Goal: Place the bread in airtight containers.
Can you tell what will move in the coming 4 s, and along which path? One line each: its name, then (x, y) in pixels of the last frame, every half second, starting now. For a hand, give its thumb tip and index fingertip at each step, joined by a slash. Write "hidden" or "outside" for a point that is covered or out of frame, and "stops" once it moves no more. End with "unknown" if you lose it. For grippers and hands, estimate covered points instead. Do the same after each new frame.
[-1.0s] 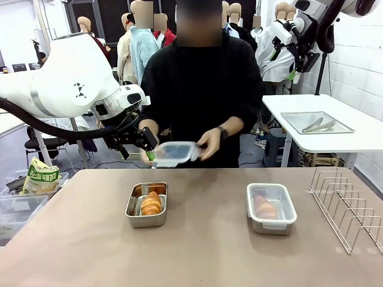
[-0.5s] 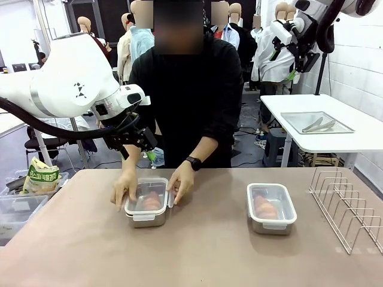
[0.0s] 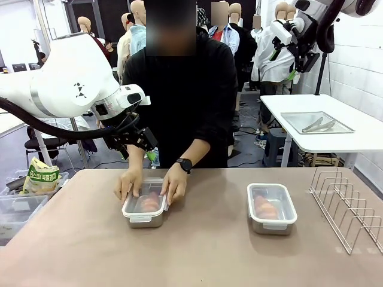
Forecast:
hand on the left: (136, 196)/(123, 202) (132, 195)/(120, 201) (129, 194)/(118, 201) (129, 194)/(120, 199) (137, 192)/(126, 197) (151, 183)/(134, 189) (161, 163)/(152, 167) (168, 164)/(163, 169) (169, 168)/(165, 173)
hand on the right: (162, 194)/(169, 204) (160, 194)/(167, 204) (158, 194)/(164, 203) (158, 195)/(163, 206) (150, 201)/(152, 215) (160, 199)/(161, 210) (222, 171)/(226, 175) (243, 167)/(247, 170) (239, 168)/(243, 172)

